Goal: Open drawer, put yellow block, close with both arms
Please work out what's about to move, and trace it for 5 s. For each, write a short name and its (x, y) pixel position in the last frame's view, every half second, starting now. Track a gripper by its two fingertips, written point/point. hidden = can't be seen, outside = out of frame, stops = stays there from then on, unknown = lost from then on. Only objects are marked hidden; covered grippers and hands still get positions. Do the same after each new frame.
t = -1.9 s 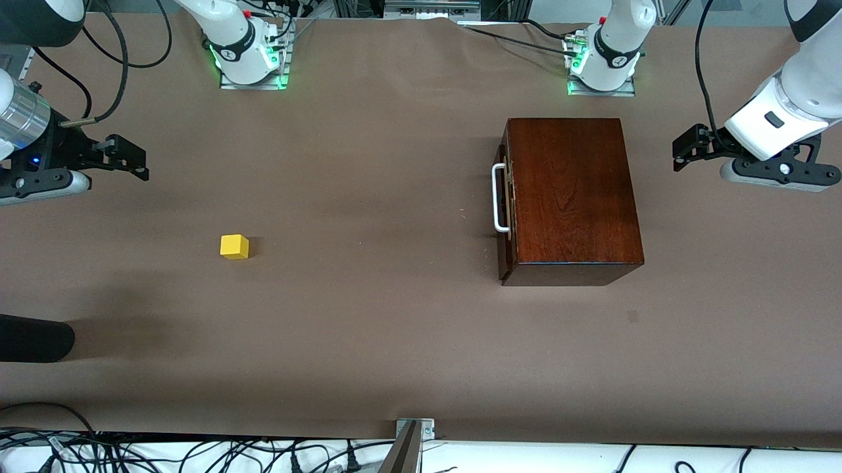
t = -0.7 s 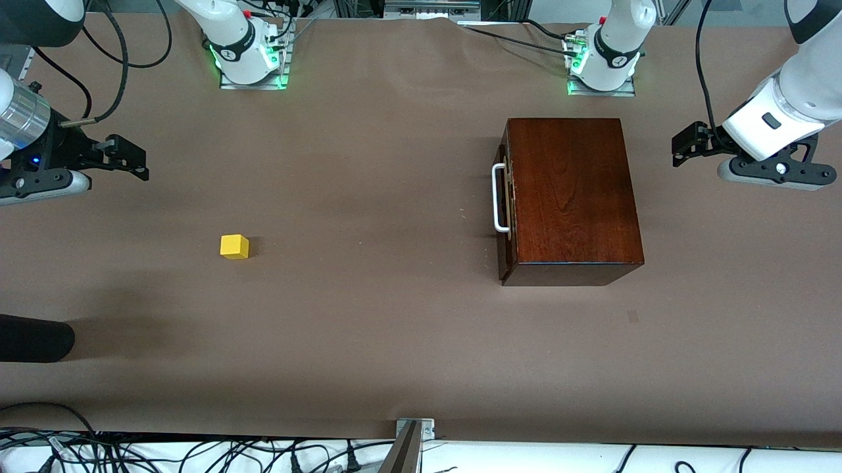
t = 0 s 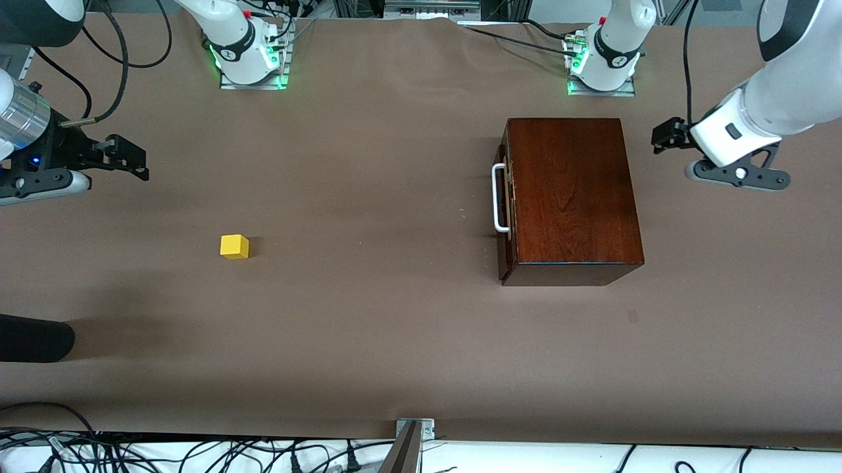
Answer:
wooden drawer with white handle: (559, 198) (559, 198) (559, 198) (559, 198) (559, 198) (559, 198) (559, 198) (557, 198) (543, 198) (527, 198) (520, 198)
robot's left gripper: (659, 146)/(710, 154) (579, 151)/(625, 166) (488, 178)/(529, 190) (462, 183)/(501, 189) (467, 191)/(505, 195) (467, 190)/(503, 194) (463, 189)/(498, 193) (459, 194)/(495, 196) (446, 195)/(481, 197) (425, 196)/(460, 198) (418, 197)/(454, 198)

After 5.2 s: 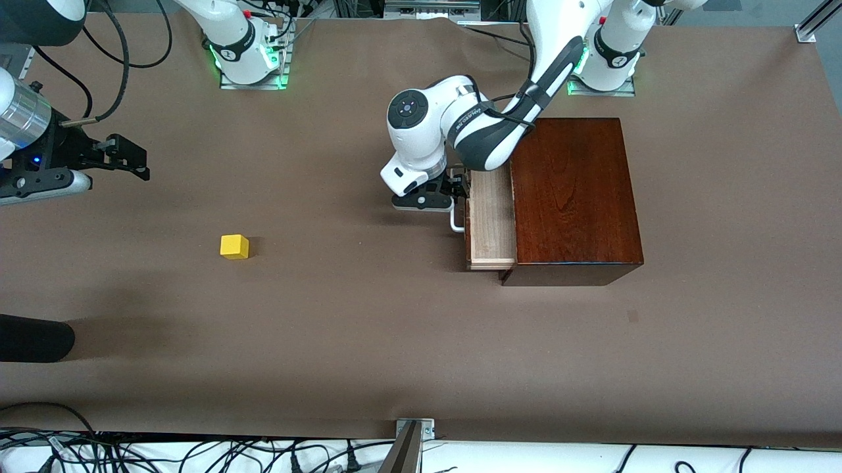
yellow block: (234, 246) (234, 246) (234, 246) (234, 246) (234, 246) (234, 246) (234, 246) (234, 246) (235, 247) (237, 255) (267, 248)
robot's left gripper: (417, 197)/(453, 198) (405, 196)/(442, 198) (451, 189)/(493, 188) (577, 192)/(630, 197) (673, 193)/(729, 199) (690, 181)/(746, 184) (687, 175)/(743, 179) stops
robot's right gripper: (93, 184)/(145, 176) (93, 184)/(145, 176) (93, 184)/(145, 176) (96, 186)/(148, 178) (133, 213)/(179, 205) (182, 253)/(221, 249) (211, 255)/(246, 255) (216, 250)/(250, 250) (225, 249)/(245, 249) (225, 258)/(246, 256) (246, 257)/(269, 250)

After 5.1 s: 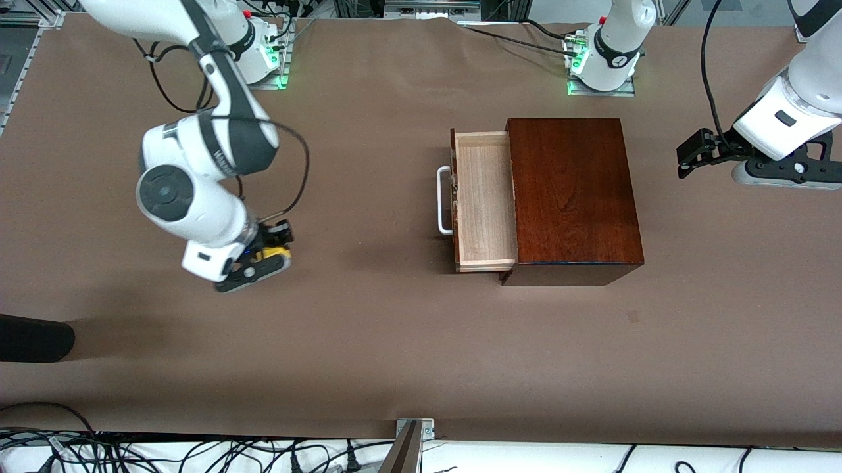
yellow block: (274, 246) (376, 188) (414, 182) (452, 176) (470, 176) stops
robot's left gripper: (683, 172)/(739, 176) (683, 171)/(739, 175) (683, 171)/(738, 175) (683, 171)/(738, 175) (682, 171)/(738, 175) (682, 171)/(738, 175) (682, 171)/(738, 175) (681, 170)/(737, 174) (666, 156)/(722, 163) (617, 136)/(668, 151) (522, 122)/(553, 156)
robot's right gripper: (261, 256)/(284, 246) (370, 211)/(388, 193) (454, 167)/(463, 147) (473, 186)/(474, 167) (472, 189)/(471, 170) (473, 191)/(472, 172) (471, 196)/(469, 174) (477, 199)/(475, 166) (450, 185)/(454, 149) (306, 239)/(339, 197) (146, 236)/(197, 199)

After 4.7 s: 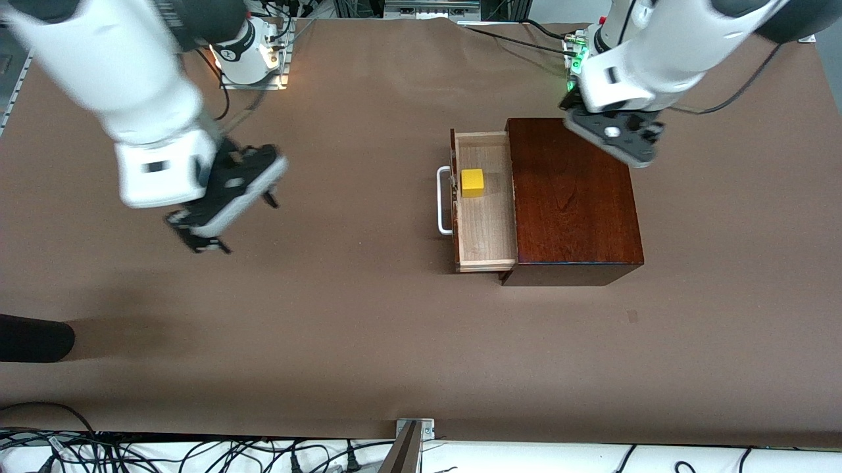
yellow block: (472, 181) (472, 181) (472, 181) (472, 181) (485, 181) (495, 181) hidden hidden hidden hidden hidden
wooden drawer with white handle: (507, 200) (507, 200) (507, 200) (507, 200) (519, 199) (540, 198) (556, 198) stops
robot's left gripper: (575, 124)/(619, 150) (481, 114)/(506, 149) (432, 156)/(447, 194) (418, 163)/(418, 198) (437, 181)/(436, 215) (473, 179)/(474, 214) (489, 181)/(492, 217) (491, 183)/(493, 219) (480, 173)/(493, 210) (576, 210)/(610, 248) (667, 218)/(721, 243)
robot's right gripper: (235, 249)/(278, 207) (108, 209)/(164, 177) (91, 152)/(149, 139) (76, 172)/(130, 165) (88, 170)/(141, 162) (91, 161)/(143, 153) (93, 157)/(145, 149) (89, 156)/(142, 149) (76, 160)/(131, 154) (73, 168)/(129, 162) (73, 168)/(129, 162)

